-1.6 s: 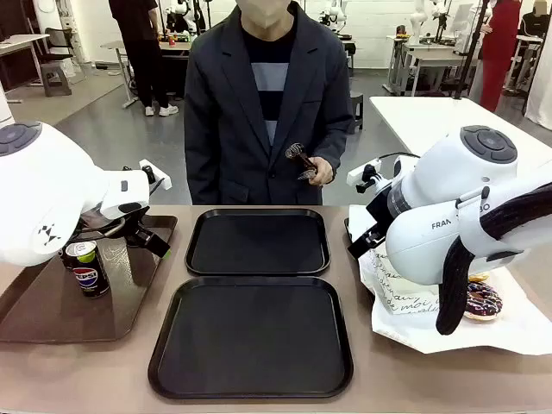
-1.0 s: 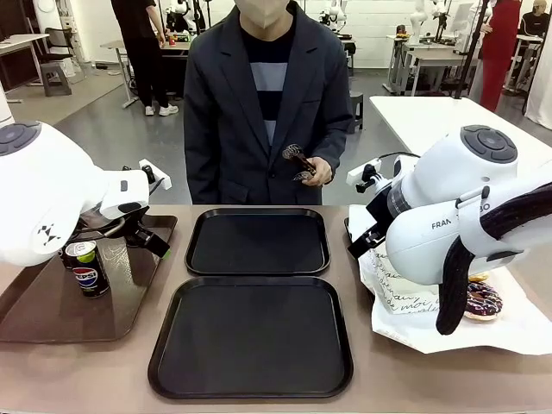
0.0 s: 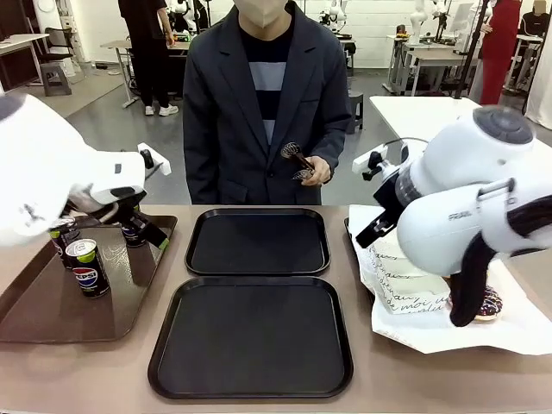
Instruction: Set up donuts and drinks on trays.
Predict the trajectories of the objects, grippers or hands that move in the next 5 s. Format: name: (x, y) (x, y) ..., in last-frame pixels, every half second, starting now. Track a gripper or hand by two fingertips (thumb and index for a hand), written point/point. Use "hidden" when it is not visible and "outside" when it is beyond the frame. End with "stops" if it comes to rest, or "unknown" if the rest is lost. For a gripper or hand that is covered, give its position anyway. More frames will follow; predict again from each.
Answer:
yellow frosted donut: hidden hidden (445, 240) (445, 240) (445, 240) (445, 240) (445, 240) (445, 239) (440, 219) (432, 185) (380, 149)
white lettered paper holder: (394, 241) (394, 241) (394, 241) (394, 241) (394, 241) (394, 241) (394, 241) (394, 241) (394, 241) (394, 241) (355, 215)
metal tongs: (300, 162) (300, 162) (299, 162) (300, 163) (313, 165) (376, 176) (439, 187) (484, 198) (474, 194) (443, 179) (396, 155)
hand on the left: outside outside outside outside outside outside outside (226, 204)/(218, 211) (279, 210)/(278, 216) (367, 219)/(377, 223) (336, 200)/(340, 216)
hand on the right: (305, 159)/(302, 181) (305, 158)/(302, 181) (305, 158)/(302, 181) (306, 160)/(303, 182) (319, 161)/(318, 183) (382, 165)/(389, 183) (445, 169)/(459, 183) (483, 187)/(497, 203) (474, 185)/(483, 202) (450, 171)/(454, 185) (405, 153)/(403, 169)
robot's left gripper: (165, 246)/(138, 226) (102, 250)/(83, 227) (79, 254)/(60, 231) (50, 193)/(45, 206) outside outside outside outside outside outside (75, 218)/(26, 216)
robot's right gripper: (389, 225)/(360, 245) (440, 213)/(404, 235) (456, 215)/(418, 238) (488, 213)/(459, 204) outside outside outside stops

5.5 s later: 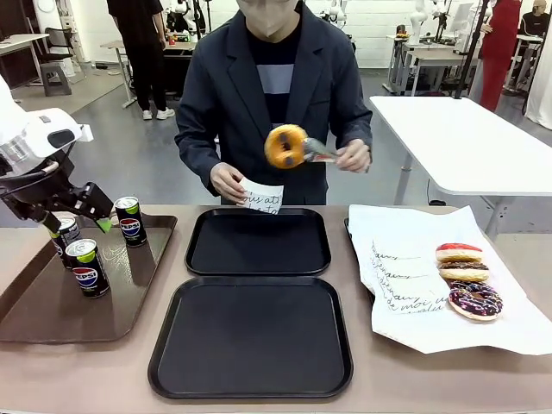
black Pepsi can: (88, 268) (88, 268) (88, 268) (88, 268) (88, 268) (88, 268) (88, 268) (88, 268) (87, 269) (67, 258) (37, 242)
yellow frosted donut: (286, 147) (274, 177) (272, 218) (285, 274) (298, 331) (304, 354) stops
white lettered paper holder: (260, 197) (263, 206) (271, 234) (285, 287) (300, 341) (305, 362) stops
metal tongs: (319, 153) (314, 159) (312, 161) (314, 158) (316, 155) (311, 153) (309, 154) (347, 162) (437, 188) (489, 208) (500, 211)
hand on the left: (241, 178)/(244, 191) (241, 187)/(246, 201) (242, 190)/(245, 203) (242, 185)/(242, 196) (242, 180)/(239, 188) (236, 174)/(233, 182) outside outside outside outside outside
hand on the right: (338, 153)/(337, 163) (328, 158)/(332, 172) (322, 160)/(328, 176) (320, 158)/(324, 176) (319, 156)/(321, 175) (312, 155)/(313, 175) (311, 157)/(312, 177) (348, 163)/(353, 180) (437, 175)/(456, 191) (484, 193)/(505, 211) (493, 197)/(507, 219)
robot's left gripper: (107, 228)/(61, 229) (106, 228)/(61, 228) (105, 232)/(61, 230) (109, 232)/(65, 227) (110, 237)/(66, 235) (110, 244)/(66, 245) (111, 255)/(67, 256) (104, 264)/(81, 264) (99, 261)/(88, 262) (96, 260)/(70, 260) (56, 226)/(27, 225)

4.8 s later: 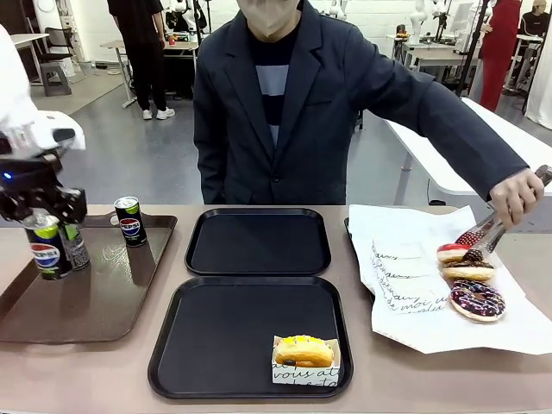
black Pepsi can: (47, 247) (29, 238) (49, 248) (111, 271) (172, 295) (173, 294) (173, 293) (187, 294) (187, 293) (215, 291) (227, 296)
red frosted donut: (460, 254) (452, 236) (431, 187) (402, 166) (373, 145) (326, 183) (280, 221) (306, 298) stops
white lettered paper holder: (400, 256) (400, 256) (394, 252) (362, 230) (329, 209) (304, 223) (279, 236) (304, 309) stops
metal tongs: (502, 217) (486, 201) (432, 185) (403, 172) (374, 160) (348, 155) (323, 151) (348, 150) (339, 150) (316, 146) (306, 147)
hand on the left: outside (232, 198)/(225, 204) (275, 185)/(274, 192) (292, 192)/(293, 200) (309, 198)/(311, 209) (282, 209)/(285, 222) (256, 219)/(258, 235) (281, 291)/(283, 310) (254, 218)/(251, 229) outside outside
hand on the right: (492, 204)/(509, 226) (481, 187)/(492, 207) (424, 175)/(432, 188) (400, 167)/(404, 182) (376, 160)/(376, 176) (355, 159)/(353, 176) (334, 158)/(329, 176) (338, 151)/(344, 169) (332, 152)/(336, 171) (313, 150)/(315, 168) (303, 150)/(305, 169)
robot's left gripper: (74, 240)/(46, 238) (53, 227)/(24, 226) (73, 238)/(45, 234) (135, 281)/(110, 269) (197, 290)/(174, 278) (233, 289)/(210, 279) (196, 287)/(174, 276) (211, 290)/(188, 279) (211, 289)/(189, 278) (230, 286)/(208, 276) (252, 292)/(232, 282)

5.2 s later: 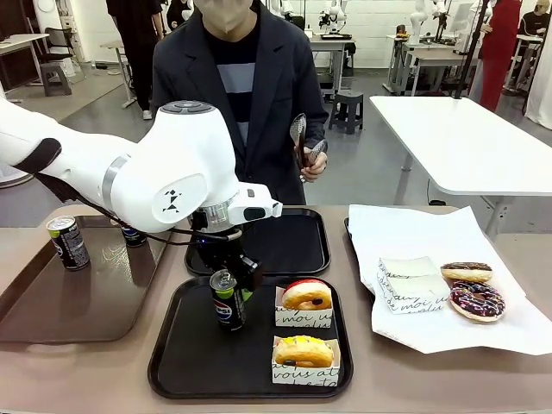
chocolate frosted donut: (467, 273) (467, 273) (467, 273) (466, 273) (466, 272) (460, 258) (425, 213) (394, 185) (396, 173) (386, 168) (359, 156)
white lettered paper holder: (407, 274) (407, 274) (407, 274) (407, 274) (407, 274) (407, 274) (407, 274) (407, 274) (407, 274) (383, 255) (305, 213)
metal tongs: (305, 148) (338, 157) (415, 181) (479, 215) (514, 239) (499, 225) (443, 197) (389, 187) (386, 180) (377, 178) (358, 171)
hand on the left: outside outside outside outside outside outside outside (252, 186)/(248, 194) (332, 226)/(332, 234) (358, 239)/(362, 251) (289, 196)/(288, 214)
hand on the right: (302, 150)/(304, 170) (336, 158)/(339, 175) (414, 175)/(427, 190) (477, 202)/(494, 222) (509, 224)/(522, 250) (496, 210)/(509, 231) (443, 185)/(456, 200) (381, 181)/(387, 195) (377, 176)/(381, 193) (370, 177)/(372, 192) (357, 175)/(355, 188)
robot's left gripper: (249, 297)/(229, 285) (254, 286)/(221, 267) (210, 260)/(173, 243) (192, 267)/(154, 251) (194, 265)/(156, 249) (146, 190)/(104, 191) (101, 193)/(57, 198) (86, 196)/(41, 199) (86, 196)/(41, 200) (75, 210)/(36, 207) (74, 225)/(36, 224)

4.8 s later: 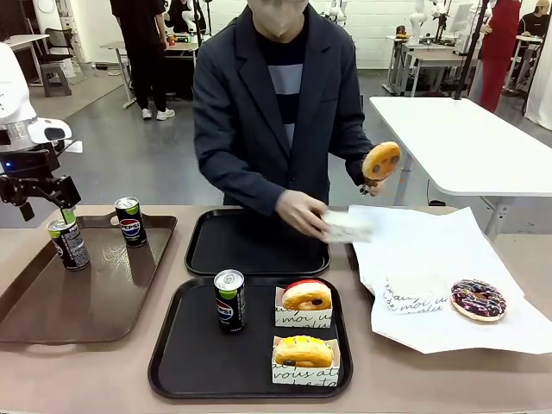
black Pepsi can: (68, 243) (68, 243) (68, 243) (68, 243) (68, 243) (55, 235) (36, 224) (26, 224) (34, 221) (83, 228) (134, 244)
chocolate frosted donut: (381, 160) (326, 150) (254, 154) (268, 189) (283, 223) (290, 241) (292, 246) stops
white lettered paper holder: (347, 227) (243, 193) (245, 188) (265, 212) (284, 237) (293, 249) stops
metal tongs: (373, 174) (335, 166) (294, 161) (307, 158) (321, 156) (329, 157) (331, 160) (320, 158) (313, 159) (336, 164) (352, 167)
hand on the left: (328, 210)/(329, 229) (232, 175)/(228, 191) (231, 170)/(229, 184) (248, 195)/(249, 210) (264, 220)/(269, 236) (253, 209)/(255, 223) (230, 183)/(225, 191) outside outside (260, 173)/(258, 180) (358, 248)/(367, 253)
hand on the right: (367, 179)/(367, 191) (343, 168)/(336, 184) (304, 158)/(302, 167) (310, 154)/(307, 168) (317, 151)/(312, 168) (319, 152)/(316, 170) (316, 156)/(317, 172) (306, 156)/(308, 172) (299, 157)/(302, 173) (320, 160)/(321, 175) (335, 162)/(336, 175)
robot's left gripper: (70, 221)/(33, 218) (78, 226)/(41, 225) (86, 232)/(49, 231) (88, 239)/(52, 238) (80, 243)/(60, 242) (71, 242)/(70, 242) (44, 219)/(16, 218) (33, 220)/(4, 219) (48, 219)/(22, 217) (95, 227)/(73, 217) (144, 246)/(126, 231)

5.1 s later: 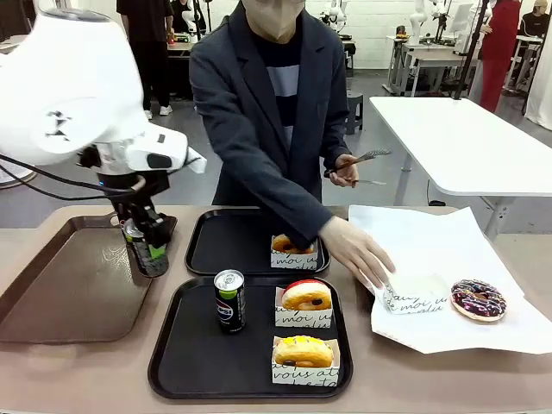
black Pepsi can: (145, 248) (179, 245) (123, 249) (89, 254) (71, 258) (68, 253) (125, 213) (180, 201) (172, 223) (88, 291) (123, 252)
dark purple sprinkled donut: (479, 300) (479, 300) (479, 300) (464, 284) (439, 257) (392, 220) (258, 146) (253, 157) (286, 196) (294, 220) (294, 220)
white lettered paper holder: (416, 294) (415, 290) (289, 220) (240, 190) (243, 186) (248, 181) (257, 166) (254, 169) (287, 209) (296, 227) (296, 227)
metal tongs: (355, 168) (366, 168) (397, 188) (412, 201) (415, 210) (398, 204) (300, 143) (302, 142) (343, 146) (345, 143) (331, 141)
hand on the left: (382, 267)/(394, 271) (394, 279)/(403, 285) (274, 206)/(272, 216) (228, 174)/(223, 187) (232, 170)/(229, 185) (236, 165)/(234, 180) (238, 152)/(241, 163) (235, 155)/(237, 166) (267, 198)/(272, 208) (275, 214)/(275, 228) outside
hand on the right: (337, 162)/(339, 175) (346, 161)/(348, 173) (379, 172)/(391, 183) (395, 183)/(412, 193) (401, 193)/(418, 205) (390, 191)/(404, 203) (314, 138)/(314, 150) (318, 142)/(315, 154) (328, 149)/(332, 160) (328, 148)/(333, 159) (315, 149)/(317, 162)
robot's left gripper: (154, 252)/(137, 236) (191, 252)/(175, 235) (171, 254)/(156, 239) (59, 265)/(46, 248) (66, 268)/(53, 251) (67, 267)/(54, 250) (127, 218)/(114, 205) (185, 204)/(172, 194) (178, 229)/(167, 217) (92, 300)/(87, 281) (123, 260)/(116, 242)

